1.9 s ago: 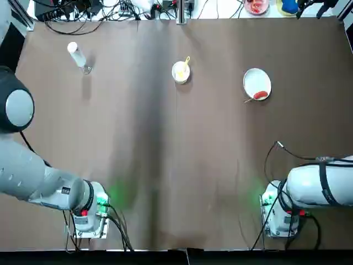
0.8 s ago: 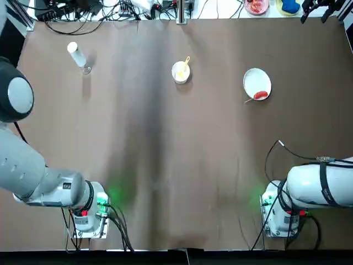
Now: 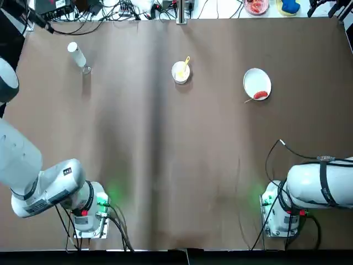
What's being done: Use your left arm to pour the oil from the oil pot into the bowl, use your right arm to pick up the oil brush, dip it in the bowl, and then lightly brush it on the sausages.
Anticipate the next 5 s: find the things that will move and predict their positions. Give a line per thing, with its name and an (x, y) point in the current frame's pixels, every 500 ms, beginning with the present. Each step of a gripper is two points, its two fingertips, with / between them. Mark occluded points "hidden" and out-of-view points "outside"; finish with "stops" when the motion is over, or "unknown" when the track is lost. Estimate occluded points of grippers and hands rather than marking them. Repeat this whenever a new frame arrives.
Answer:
left gripper: (53, 32)/(49, 25) (58, 48)/(58, 40) (62, 37)/(63, 26) (64, 38)/(64, 23) (66, 42)/(65, 26) (68, 50)/(66, 34) (70, 54)/(69, 39) (74, 57)/(72, 43) (78, 60)/(74, 46) (81, 62)/(77, 49) (84, 64)/(79, 52)

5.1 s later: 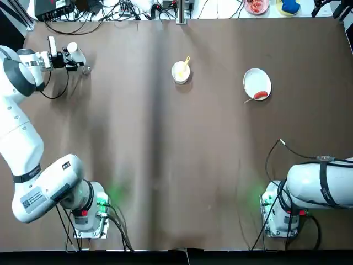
clear oil bottle with white cap: (79, 58) (81, 56) (84, 55) (97, 43) (118, 33) (144, 31) (161, 33) (165, 39) (168, 46) (171, 56) (170, 56)
left gripper: (84, 64)/(79, 52) (87, 63)/(84, 51) (90, 60)/(87, 50) (102, 49)/(100, 39) (123, 41)/(121, 31) (148, 39)/(145, 28) (165, 42)/(159, 31) (167, 48)/(162, 36) (169, 55)/(165, 42) (170, 64)/(168, 51) (169, 64)/(167, 51)

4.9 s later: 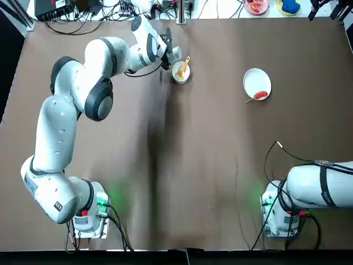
clear oil bottle with white cap: (171, 56) (167, 54) (162, 51) (157, 48) (141, 43) (121, 39) (102, 40) (84, 44) (78, 55) (76, 62) (73, 62)
left gripper: (170, 65)/(168, 51) (167, 62)/(163, 50) (164, 60)/(159, 48) (159, 58)/(153, 46) (145, 52)/(139, 40) (125, 49)/(119, 37) (107, 49)/(103, 38) (91, 52)/(87, 41) (85, 61)/(82, 51) (83, 70)/(79, 58) (79, 76)/(74, 61)
right gripper: (311, 20)/(333, 19) (311, 20)/(333, 19) (311, 20)/(333, 19) (311, 19)/(333, 19) (302, 22)/(322, 21) (267, 28)/(284, 23) (232, 35)/(247, 34) (204, 42)/(216, 43) (194, 47)/(202, 49) (189, 52)/(197, 53) (188, 55)/(194, 56)

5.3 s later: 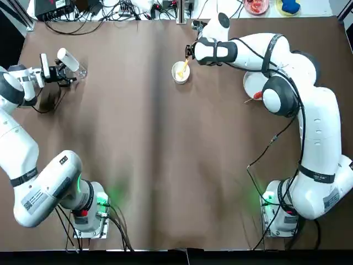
left gripper: (76, 79)/(71, 63) (71, 73)/(68, 56) (62, 62)/(62, 44) (73, 37)/(69, 22) (90, 27)/(83, 14) (106, 31)/(93, 23) (99, 27)/(81, 22) (92, 25)/(71, 20) (91, 27)/(71, 23) stops

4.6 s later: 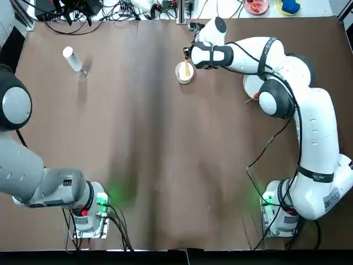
yellow oil brush: (187, 68) (185, 65) (198, 56) (217, 50) (245, 50) (252, 57) (254, 71) (258, 79) (265, 81) (266, 80) (259, 81)
red sausage on a stick: (259, 96) (259, 96) (259, 96) (259, 96) (259, 96) (259, 96) (259, 96) (259, 96) (259, 96) (256, 94) (251, 91)
right gripper: (185, 59)/(188, 59) (184, 55)/(186, 56) (197, 45)/(199, 46) (215, 38)/(218, 39) (238, 36)/(241, 38) (247, 44)/(249, 46) (251, 58)/(253, 60) (255, 67)/(257, 69) (262, 69)/(264, 71) (262, 68)/(264, 70) (255, 69)/(257, 71)

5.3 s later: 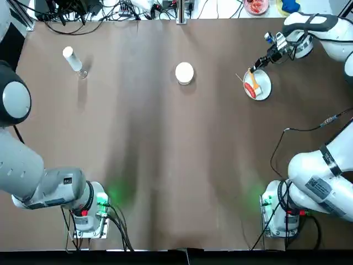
yellow oil brush: (255, 82) (250, 76) (245, 71) (233, 63) (207, 53) (193, 55) (191, 61) (189, 66) (186, 69) stops
left gripper: (84, 24)/(64, 25) (90, 27)/(71, 28) (95, 28)/(76, 28) (94, 24)/(74, 24) outside (93, 15)/(73, 15) stops
right gripper: (250, 70)/(252, 72) (245, 63)/(247, 66) (241, 57)/(243, 59) (231, 49)/(232, 52) (208, 40)/(209, 42) (197, 42)/(199, 44) (195, 50)/(197, 51) (194, 50)/(197, 54) (198, 42)/(202, 49) (211, 28)/(215, 35) (224, 48)/(229, 53)

